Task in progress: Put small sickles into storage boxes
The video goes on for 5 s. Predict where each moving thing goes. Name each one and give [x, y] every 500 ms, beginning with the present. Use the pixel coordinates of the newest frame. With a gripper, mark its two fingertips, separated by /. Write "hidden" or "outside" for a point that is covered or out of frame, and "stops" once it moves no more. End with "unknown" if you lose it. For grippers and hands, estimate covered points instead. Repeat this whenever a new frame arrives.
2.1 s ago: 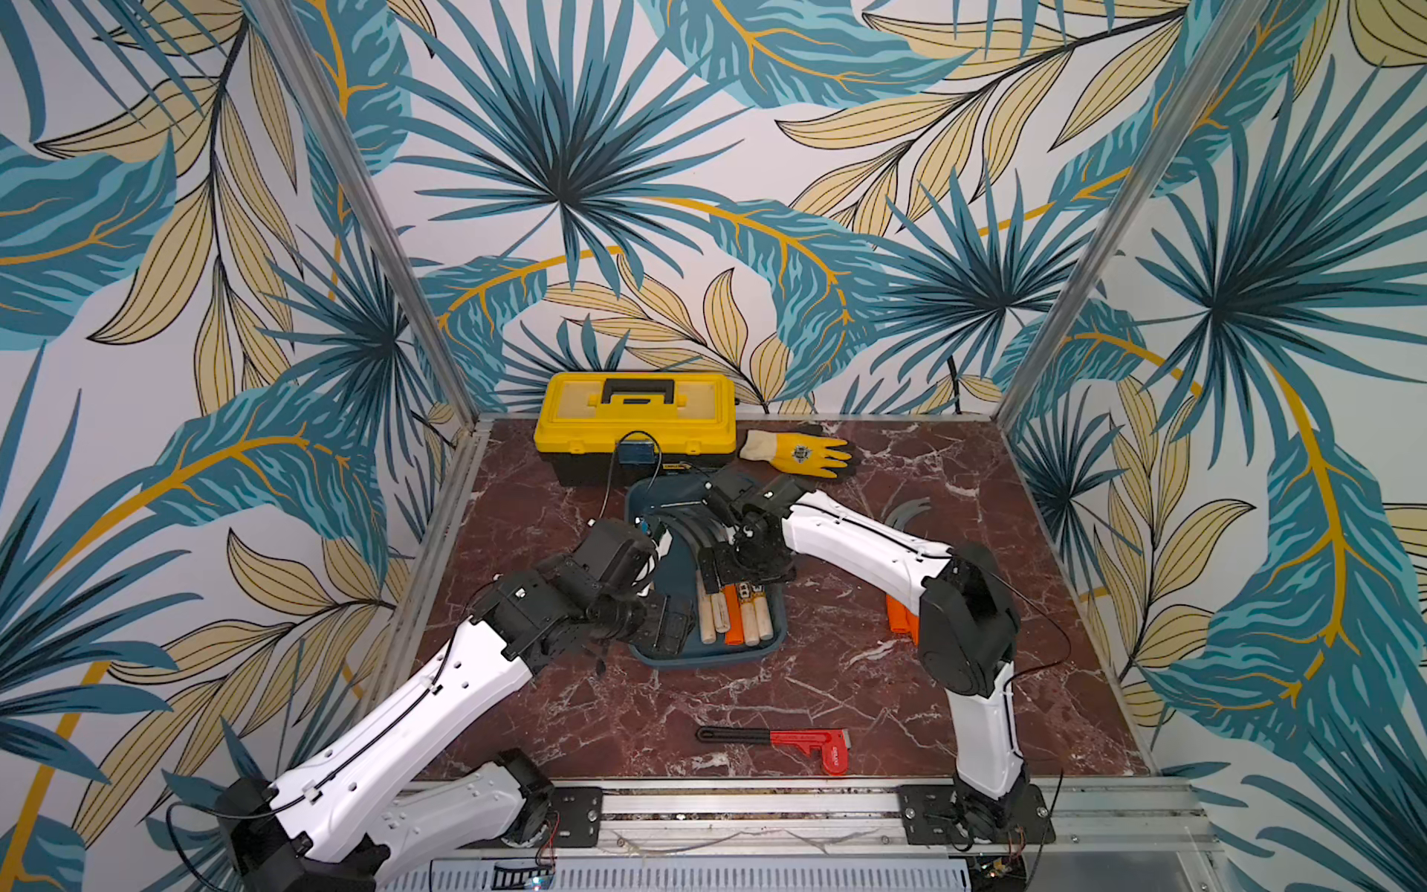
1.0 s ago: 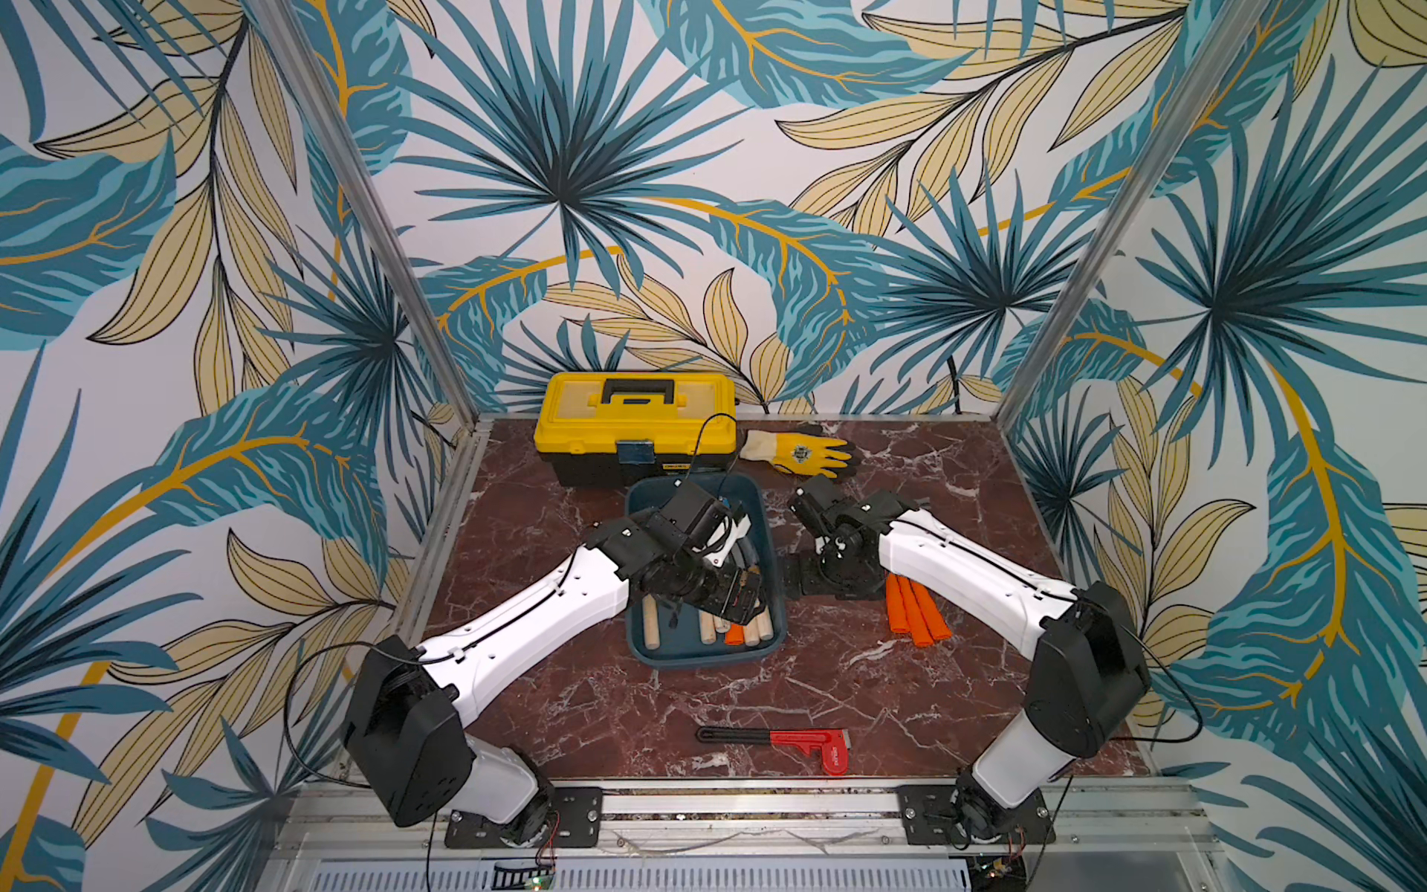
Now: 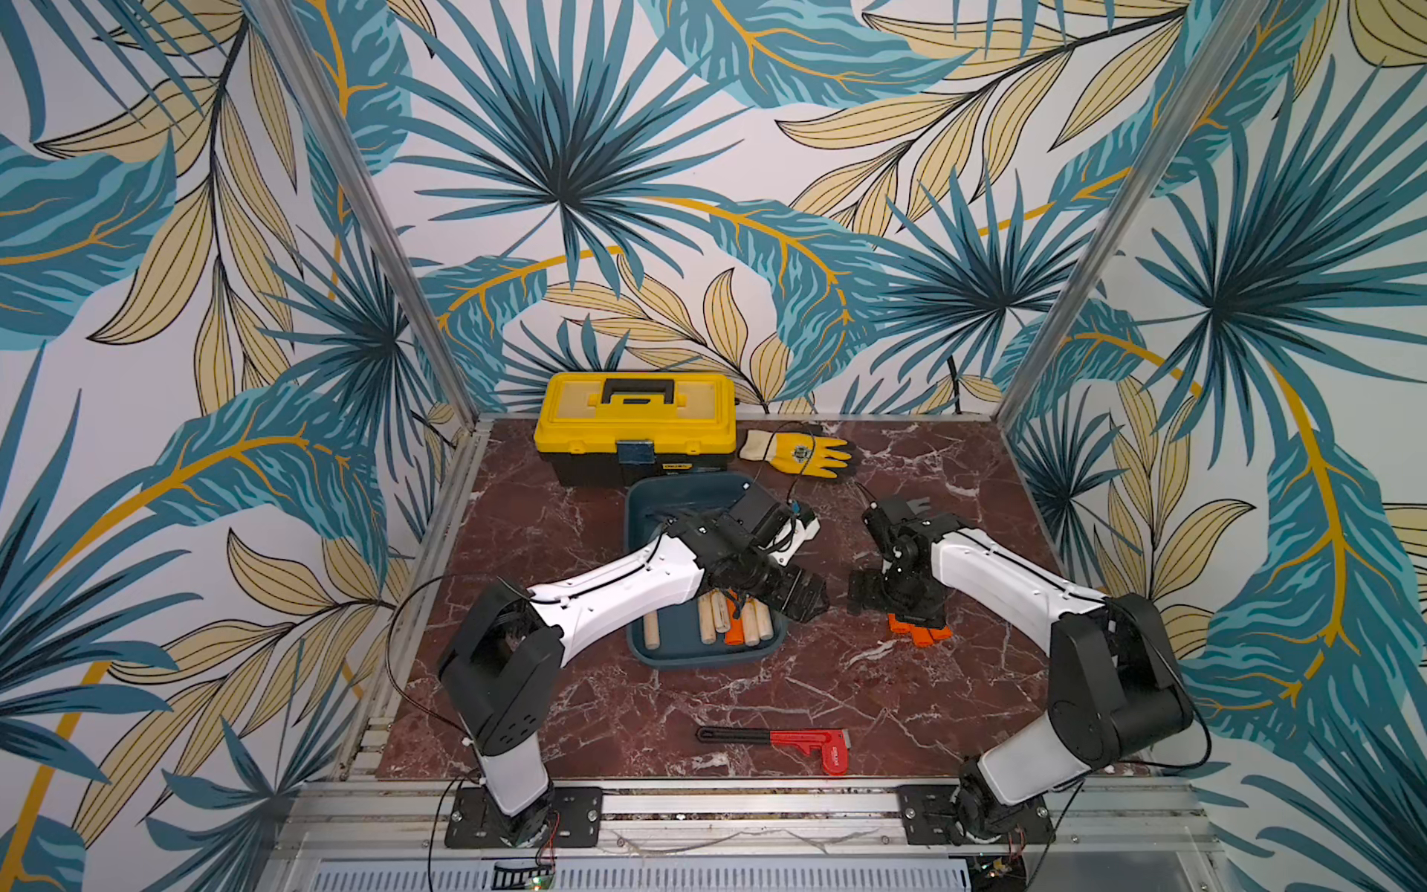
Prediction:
orange-handled sickle: [892, 571] [892, 571] [885, 569] [881, 560] [876, 553] [860, 550] [838, 545] [812, 544] [771, 537] [727, 553] [699, 567]
left gripper: [812, 620]/[827, 595] [821, 618]/[836, 593] [816, 611]/[832, 586] [807, 604]/[823, 580] [805, 602]/[821, 578] [791, 610]/[806, 584] [771, 621]/[788, 593] [738, 633]/[756, 602] [705, 649]/[722, 613] [676, 667]/[691, 629] [656, 684]/[670, 643]
right gripper: [852, 609]/[849, 578] [863, 611]/[870, 578] [872, 604]/[885, 591] [870, 595]/[885, 589] [865, 591]/[881, 584] [849, 591]/[865, 584] [830, 591]/[846, 584] [807, 593]/[823, 586] [765, 593]/[780, 586] [720, 604]/[736, 598] [695, 614]/[710, 607]

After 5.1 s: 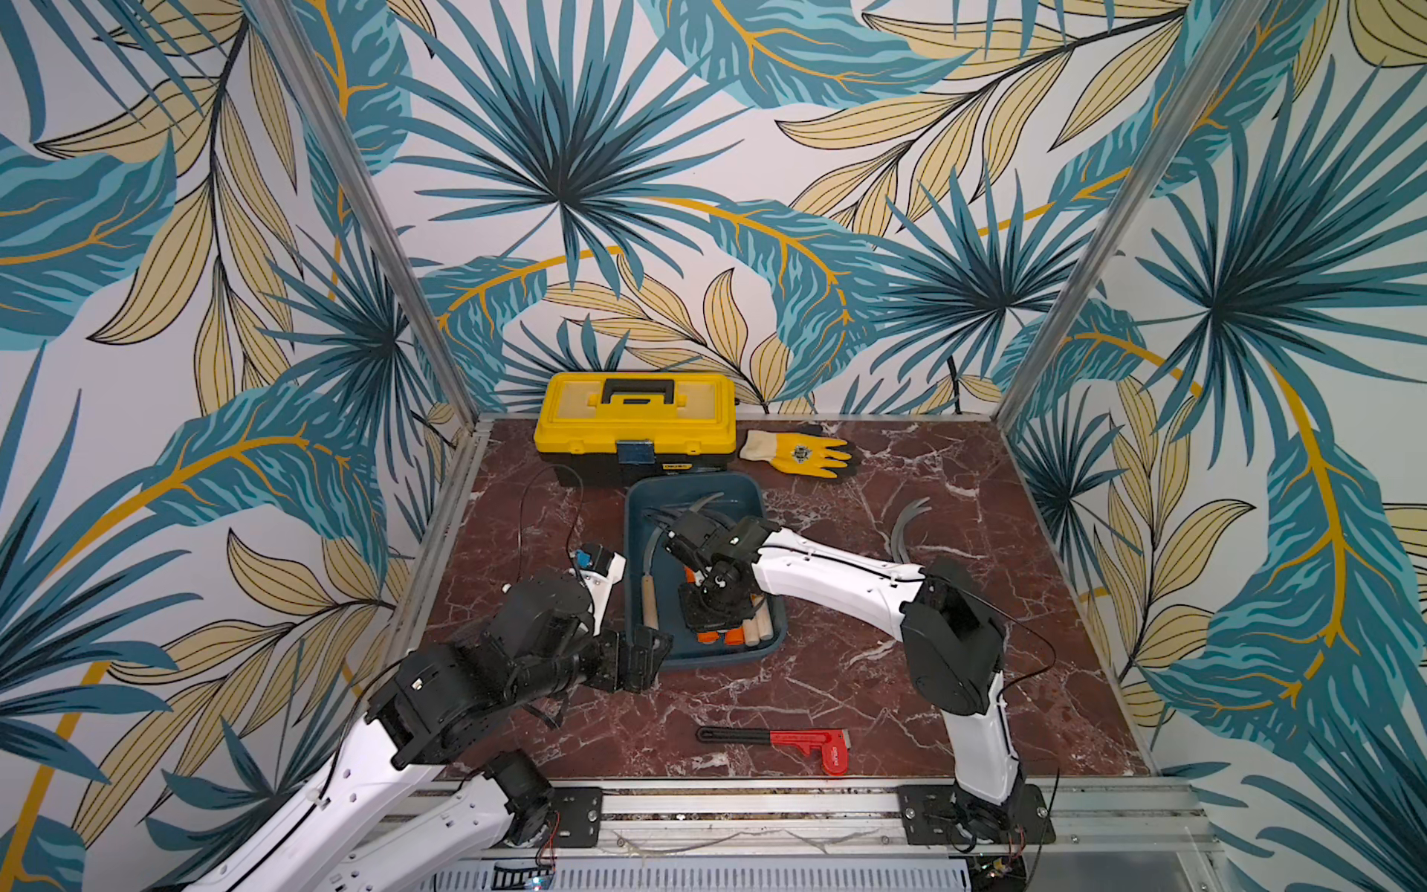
orange-handled sickle: [696, 569] [673, 575] stops
left gripper: [653, 687]/[667, 644] [642, 698]/[658, 653] [640, 702]/[656, 660] [643, 700]/[658, 656] [654, 691]/[669, 648] [682, 668]/[695, 631] [719, 657]/[735, 625] [747, 657]/[763, 628] [775, 665]/[793, 639] [791, 672]/[809, 648] [799, 669]/[817, 646]
right gripper: [691, 615]/[707, 609] [669, 618]/[685, 611] [662, 622]/[678, 615] [664, 622]/[678, 610] [675, 618]/[685, 600] [705, 605]/[706, 579] [740, 598]/[736, 566] [781, 611]/[776, 574] [824, 630]/[823, 595] [850, 633]/[851, 600] [859, 623]/[862, 592]

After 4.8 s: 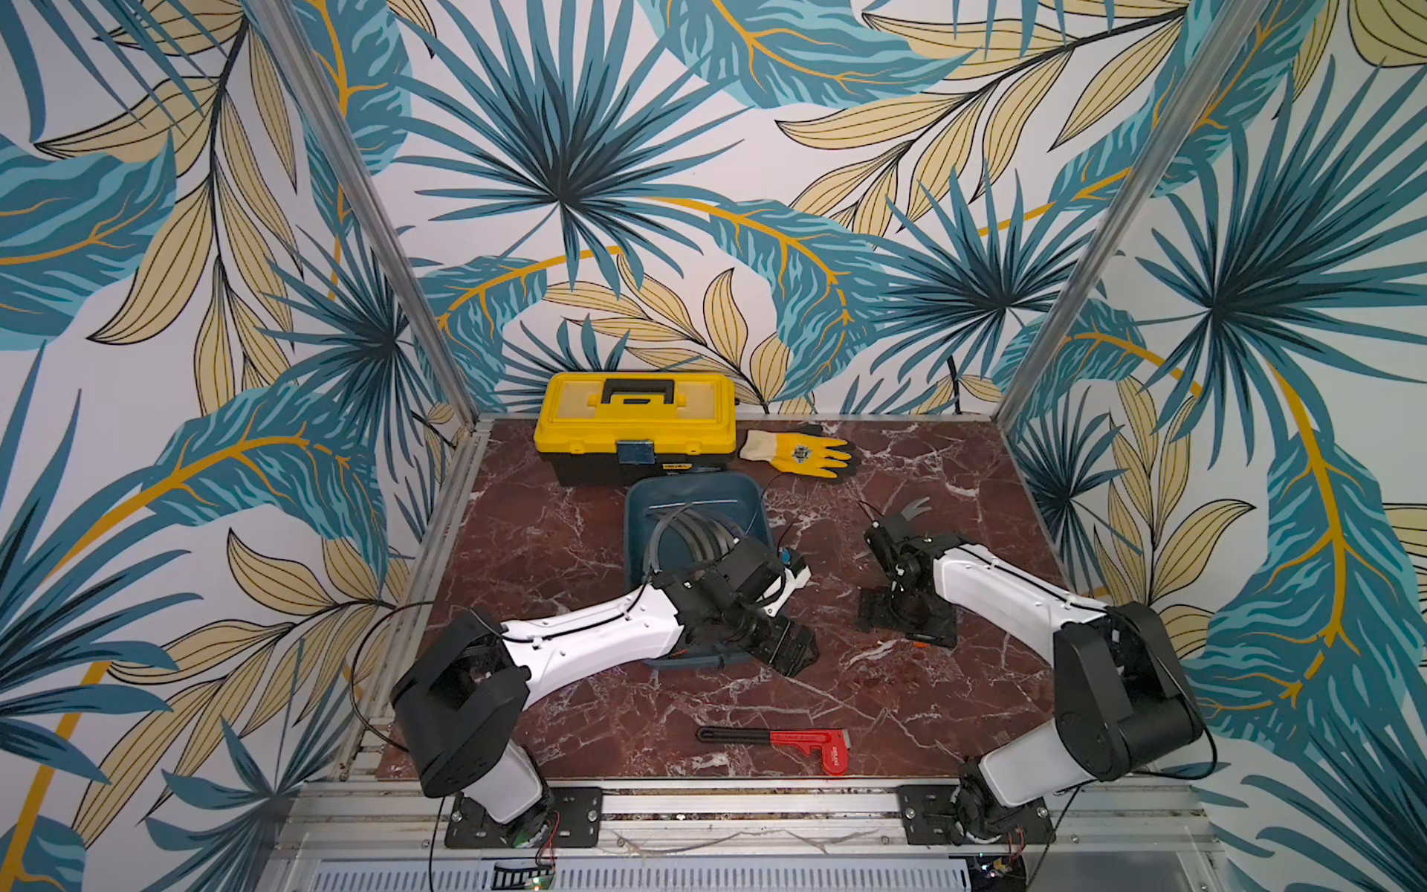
orange-handled sickle: [903, 575] [900, 575] [891, 573] [882, 570] [880, 565] [875, 547] stops
left gripper: [798, 673]/[816, 651] [800, 659]/[818, 637] [799, 652]/[817, 630] [798, 651]/[815, 628] [796, 651]/[813, 626] [793, 648]/[811, 624] [788, 647]/[806, 622] [783, 647]/[800, 621] stops
right gripper: [861, 627]/[863, 595] [854, 617]/[860, 586] [858, 611]/[871, 591] [864, 609]/[882, 600] [863, 605]/[880, 597] [862, 588]/[878, 582] [857, 577]/[875, 575] stops

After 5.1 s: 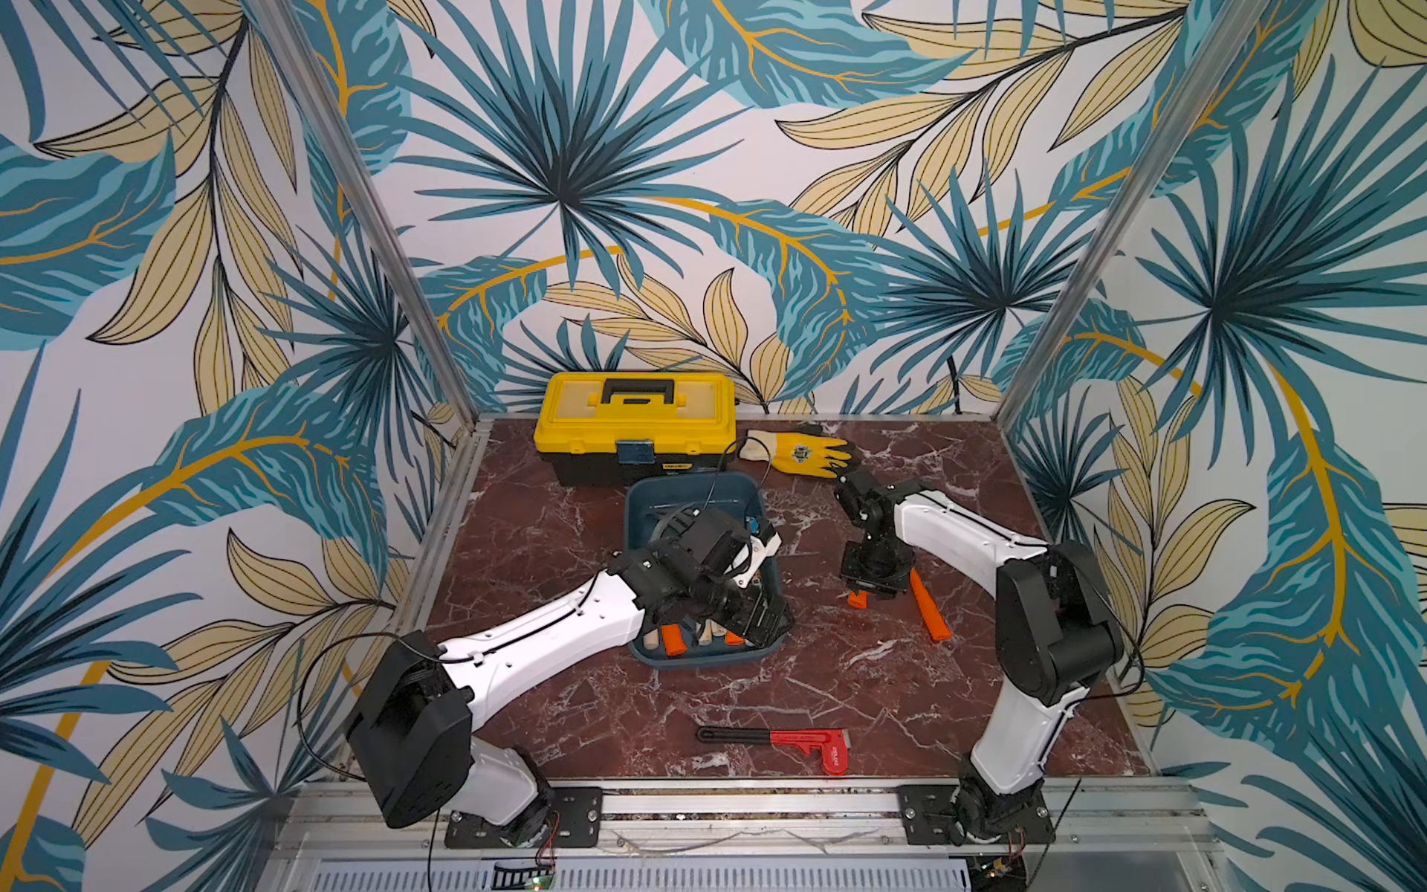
orange-handled sickle: [865, 542] [862, 541] [859, 540] [857, 540] [861, 541] [853, 539] [833, 533] [801, 531] [757, 539] [700, 568] [679, 575]
left gripper: [771, 647]/[789, 620] [770, 646]/[788, 619] [768, 645]/[786, 618] [767, 644]/[785, 618] [767, 644]/[785, 618] [760, 639]/[778, 611] [743, 638]/[761, 606] [710, 654]/[727, 616] [668, 677]/[684, 635] [643, 695]/[661, 648] [638, 700]/[656, 651]
right gripper: [849, 578]/[867, 575] [847, 577]/[865, 575] [845, 576]/[863, 574] [844, 576]/[861, 574] [848, 580]/[866, 578] [841, 581]/[858, 578] [823, 577]/[841, 573] [792, 578]/[810, 573] [748, 591]/[766, 585] [693, 616]/[711, 609] [671, 619]/[690, 612]

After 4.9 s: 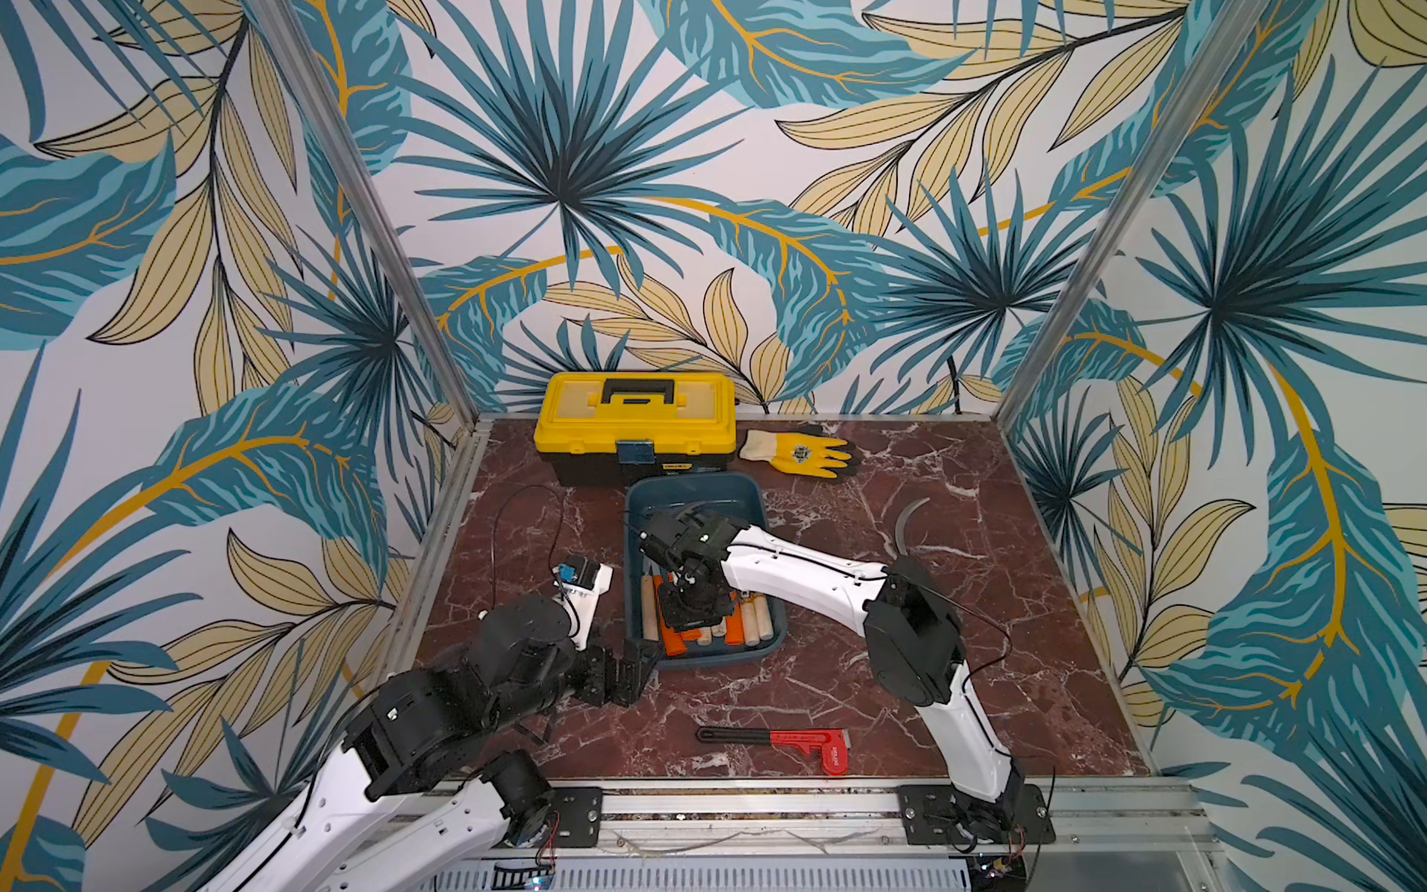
orange-handled sickle: [916, 573] [916, 573] [916, 573] [916, 573] [916, 573] [916, 573] [916, 573] [916, 573] [906, 570] [887, 565] [879, 561]
left gripper: [638, 700]/[656, 651] [640, 697]/[658, 648] [656, 680]/[674, 634] [689, 665]/[709, 627] [730, 652]/[749, 619] [764, 651]/[782, 623] [785, 644]/[803, 617] [798, 633]/[816, 607] [793, 621]/[811, 597] stops
right gripper: [673, 618]/[691, 611] [666, 618]/[681, 604] [685, 595]/[679, 564] [743, 572]/[739, 539] [798, 582]/[796, 548] [847, 596]/[846, 561] [873, 597]/[876, 564] [892, 598]/[899, 566] [874, 601]/[883, 569] [848, 604]/[857, 571] [855, 599]/[871, 587]

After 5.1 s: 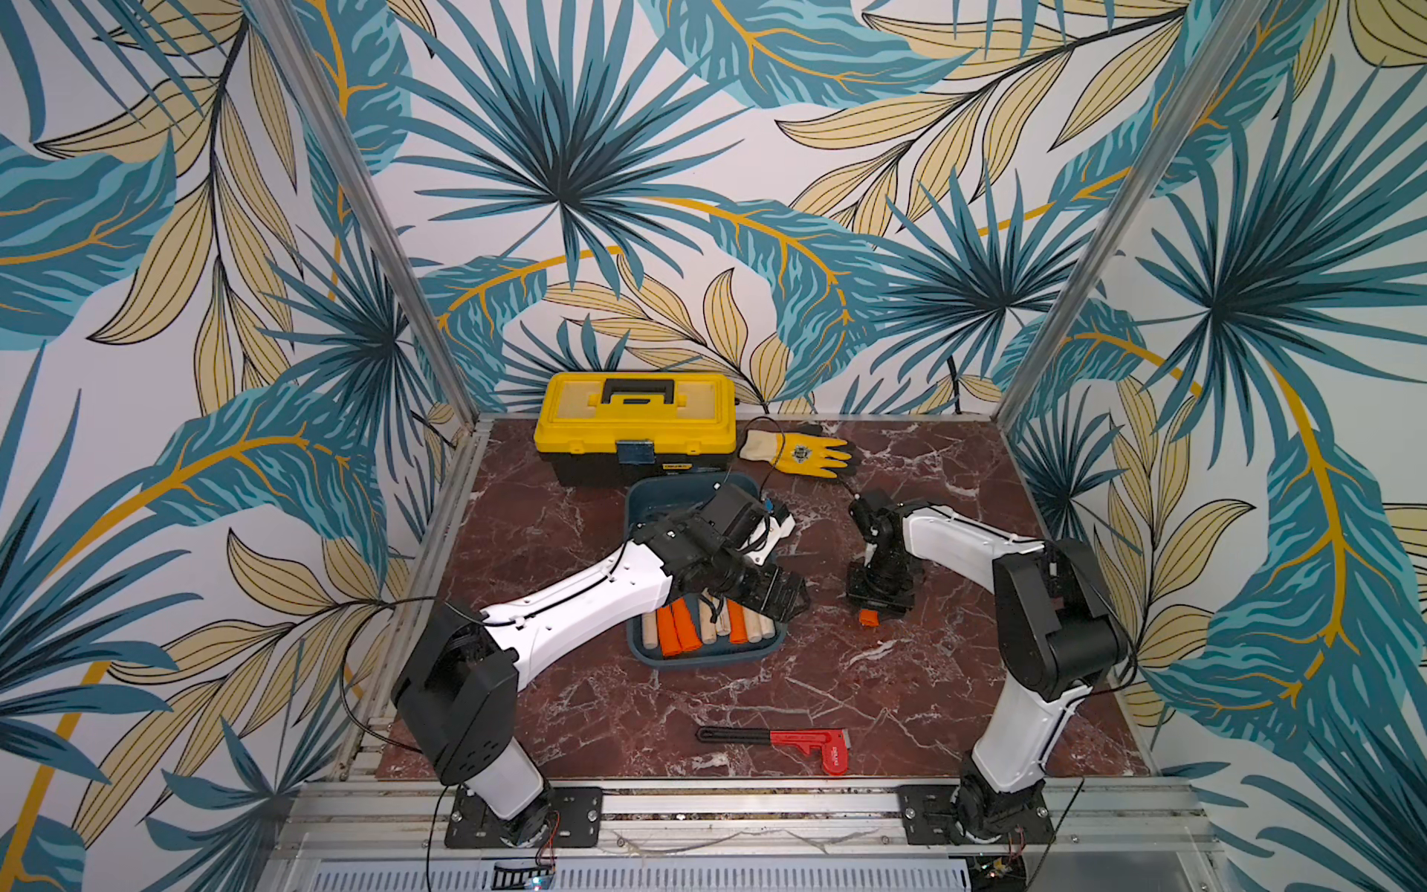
right gripper: [858, 598]/[876, 591] [858, 595]/[876, 591] [863, 591]/[881, 589] [858, 586]/[874, 575] [867, 575]/[881, 555] [872, 582]/[887, 560] [865, 579]/[884, 565] [854, 578]/[874, 574] [853, 581]/[874, 579] stops

